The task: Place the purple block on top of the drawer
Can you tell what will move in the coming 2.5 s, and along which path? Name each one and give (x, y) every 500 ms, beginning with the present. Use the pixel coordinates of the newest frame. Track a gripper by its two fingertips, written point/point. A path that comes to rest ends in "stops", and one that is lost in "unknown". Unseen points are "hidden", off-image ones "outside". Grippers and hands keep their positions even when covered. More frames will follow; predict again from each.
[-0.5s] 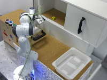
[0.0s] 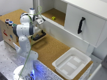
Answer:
purple block: hidden hidden (31, 24) (28, 18) (27, 16) hidden
gripper: (35, 27)/(31, 29) (34, 27)/(32, 28) (31, 21)/(30, 22) (28, 15)/(27, 17) (28, 14)/(27, 15) (29, 15)/(27, 16)

